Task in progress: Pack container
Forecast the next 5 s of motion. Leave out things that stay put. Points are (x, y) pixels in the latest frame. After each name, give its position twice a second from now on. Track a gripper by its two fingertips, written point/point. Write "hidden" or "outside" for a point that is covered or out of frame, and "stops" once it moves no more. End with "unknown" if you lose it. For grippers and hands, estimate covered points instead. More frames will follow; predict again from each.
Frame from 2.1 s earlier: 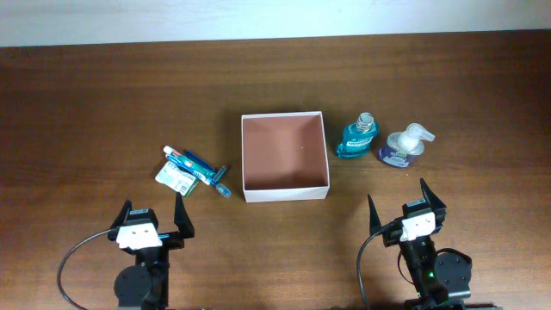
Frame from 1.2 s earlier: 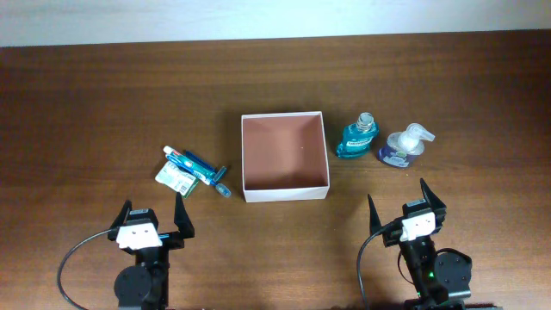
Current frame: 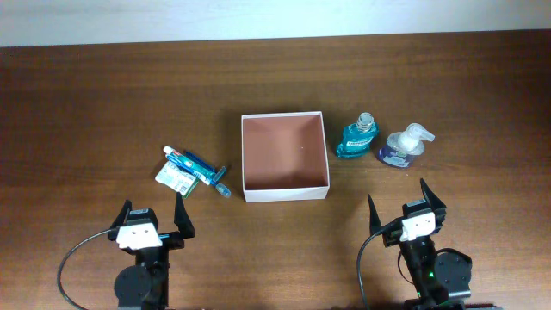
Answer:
teal mouthwash bottle: (357, 138) (357, 138) (357, 138) (357, 138) (357, 138) (357, 138) (357, 138) (358, 138) (362, 135) (350, 115) (316, 103)
robot's right gripper: (371, 195)/(415, 182) (371, 195)/(415, 182) (343, 217)/(379, 186) (354, 219)/(392, 180) (373, 132)/(418, 123) (364, 122)/(408, 108) (336, 124)/(367, 112) (348, 122)/(371, 115) (358, 118)/(366, 115) (341, 88)/(349, 85) (312, 80)/(321, 78)

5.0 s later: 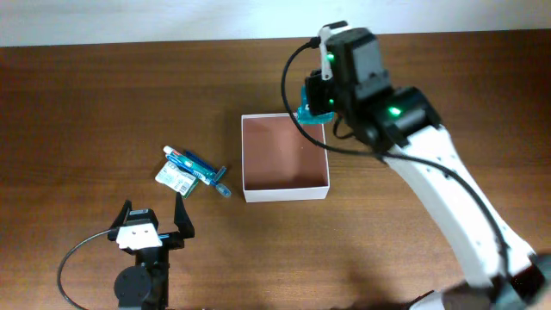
teal mouthwash bottle: (317, 102) (302, 115) (303, 121) (307, 121) stops
robot's right gripper: (314, 78)/(323, 76) (295, 90)/(303, 88) (296, 96)/(304, 94) (299, 97)/(307, 95) (292, 99)/(316, 95) (331, 98)/(364, 92) (438, 122)/(478, 128) (410, 128)/(447, 137) (404, 127)/(435, 138) (399, 127)/(428, 139) (407, 129)/(429, 138)

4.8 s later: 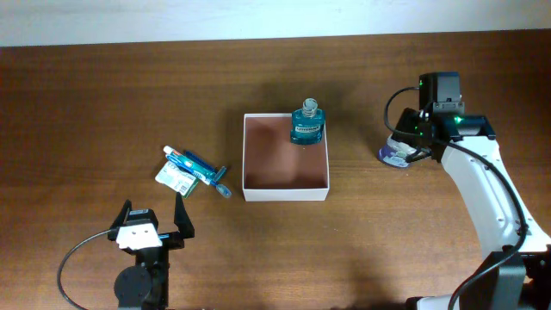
purple soap pump bottle: (404, 147) (404, 148) (428, 165) (450, 180) (454, 183) (452, 183) (451, 183) (450, 187) (446, 187) (405, 161) (346, 135)
robot's right gripper: (404, 129)/(429, 139) (408, 130)/(428, 138) (415, 121)/(436, 128) (417, 122)/(450, 129) (458, 149)/(495, 163) (443, 153)/(476, 167) (453, 155)/(478, 167) (463, 162)/(474, 168) (460, 164)/(467, 167) (418, 125)/(425, 127) (322, 115)/(330, 112)

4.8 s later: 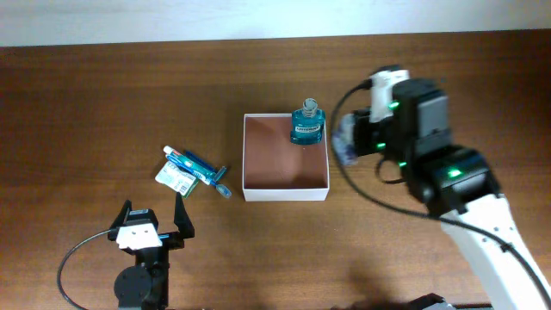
purple soap pump bottle: (354, 135) (335, 135) (315, 135) (295, 135) (275, 130) (272, 128) (275, 132) (286, 160) stops
robot's right gripper: (352, 113)/(359, 112) (295, 121)/(302, 116) (283, 114)/(290, 109) (266, 102)/(274, 95) (253, 100)/(259, 93) (249, 103)/(254, 97) (247, 106)/(256, 94) (241, 108)/(258, 87) (262, 119)/(283, 99) (367, 150)/(405, 143) (412, 142)/(460, 154)

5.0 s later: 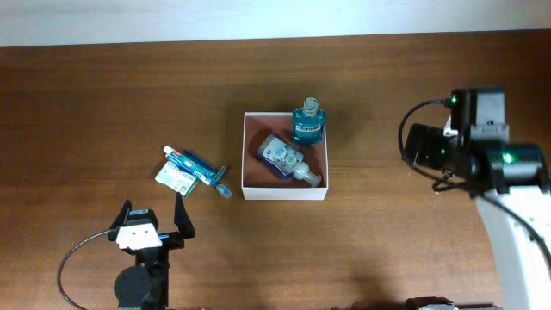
robot's left gripper: (131, 200)/(177, 194) (131, 200)/(177, 194) (129, 185)/(180, 186) (132, 159)/(183, 160) (147, 163)/(191, 158) (155, 194)/(186, 172) (162, 187)/(185, 170) (165, 184)/(188, 167) (169, 186)/(187, 173) (164, 197)/(185, 181) (159, 195)/(169, 188)
robot's right gripper: (412, 142)/(460, 154) (397, 152)/(442, 161) (393, 158)/(436, 166) stops

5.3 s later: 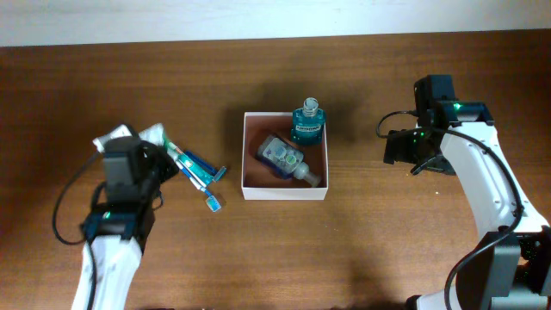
green and white soap packet: (155, 143) (251, 141) (265, 172) (256, 182) stops
blue and white toothbrush: (195, 182) (195, 182) (195, 182) (195, 182) (195, 181) (194, 180) (178, 178) (211, 149) (256, 129) (287, 136) (287, 136)
robot's left gripper: (154, 148)/(164, 142) (243, 143)/(254, 142) (243, 145)/(276, 145) (195, 179)/(231, 167) (203, 200)/(220, 190) (202, 205)/(220, 195) (190, 205)/(195, 201) (208, 153)/(215, 150) (250, 151)/(279, 145) (201, 150)/(239, 138) (181, 167)/(217, 152)

